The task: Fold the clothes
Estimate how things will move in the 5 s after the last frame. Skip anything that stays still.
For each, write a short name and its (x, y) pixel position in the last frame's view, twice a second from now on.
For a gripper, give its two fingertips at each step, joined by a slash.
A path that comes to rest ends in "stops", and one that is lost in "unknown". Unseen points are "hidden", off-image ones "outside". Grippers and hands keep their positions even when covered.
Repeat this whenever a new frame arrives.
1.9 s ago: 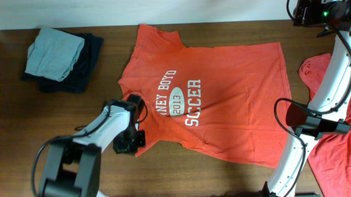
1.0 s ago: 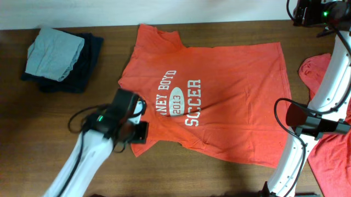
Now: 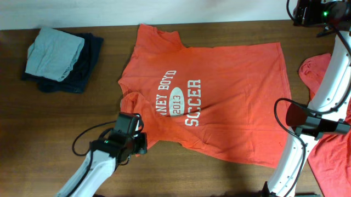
robot's left gripper: (140, 142)/(140, 142) (140, 142)/(140, 142) (144, 141)/(144, 141) (145, 147)/(145, 147) (142, 157)/(142, 157) (139, 163)/(139, 163) (130, 156)/(141, 154) (125, 160)/(140, 155) (127, 169)/(141, 163) (126, 165)/(140, 159) (127, 164)/(138, 159)

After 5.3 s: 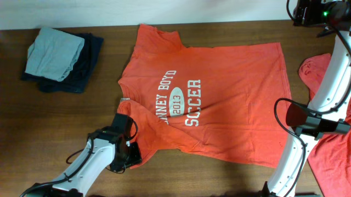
robot's left gripper: (127, 165)/(138, 161) (133, 170)/(133, 170) (128, 162)/(128, 162) (125, 172)/(125, 172) (124, 172)/(124, 172) (122, 171)/(122, 171) (130, 172)/(130, 172) (142, 179)/(142, 179) (148, 185)/(148, 185) (152, 186)/(152, 186) (143, 172)/(143, 172)

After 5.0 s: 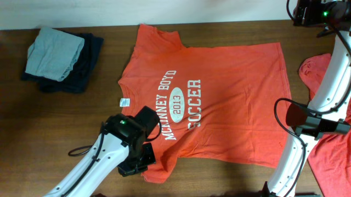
robot's left gripper: (143, 172)/(143, 172) (142, 169)/(142, 169) (144, 166)/(144, 166) (144, 159)/(144, 159) (142, 152)/(142, 152) (146, 144)/(146, 144) (146, 143)/(146, 143) (146, 144)/(146, 144) (146, 144)/(146, 144) (145, 145)/(145, 145) (144, 147)/(144, 147)
robot's right gripper: (293, 13)/(325, 14) (293, 13)/(325, 14) (290, 25)/(320, 28) (296, 54)/(327, 63) (291, 111)/(318, 129) (302, 144)/(313, 162) (289, 162)/(297, 176) (291, 165)/(296, 174) (287, 162)/(298, 179) (291, 165)/(295, 172) (292, 164)/(292, 164)

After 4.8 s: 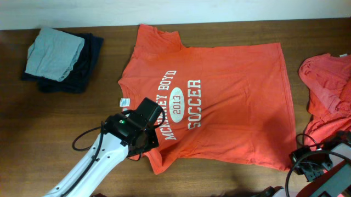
orange soccer T-shirt: (207, 102) (207, 101) (207, 96) (205, 87) (205, 84) (205, 82) stops
robot's left gripper: (145, 145)/(145, 145) (139, 141)/(139, 141) (127, 124)/(127, 124) (126, 105)/(126, 105) (131, 89)/(131, 89) (133, 76)/(133, 76) (141, 73)/(141, 73) (139, 74)/(139, 74) (137, 75)/(143, 74) (125, 60)/(151, 53) (83, 68)/(107, 50)
robot's right gripper: (290, 167)/(291, 167) (296, 158)/(296, 159) (297, 133)/(297, 133) (304, 118)/(304, 118) (291, 95)/(291, 95) (293, 91)/(294, 91) (298, 88)/(298, 88) (302, 86)/(302, 86) (300, 87)/(301, 88) (290, 71)/(314, 82) (272, 59)/(294, 61)

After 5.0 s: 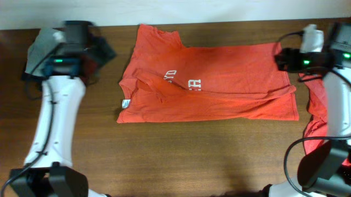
robot's left gripper: (83, 68)/(107, 50) (69, 77)/(88, 55) stops
robot's right gripper: (272, 59)/(294, 61) (205, 74)/(217, 65) (170, 98)/(179, 86) (164, 103)/(172, 90) (162, 105)/(169, 93) (163, 104)/(168, 97) (164, 103)/(167, 98) (168, 101)/(168, 101) (168, 97)/(169, 97) (166, 97)/(166, 97) (168, 85)/(168, 85)

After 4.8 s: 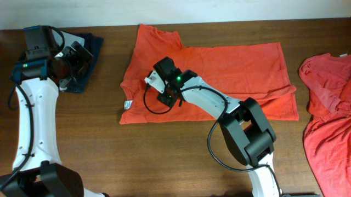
robot's right gripper: (165, 94)/(165, 94) (181, 70)/(183, 69) (180, 69)/(190, 61) (162, 85)/(168, 79) (208, 96)/(208, 96) (222, 105)/(222, 105) (218, 104)/(218, 104) (225, 87)/(226, 87) (248, 87)/(249, 87) (243, 102)/(243, 102) (242, 79)/(243, 79)

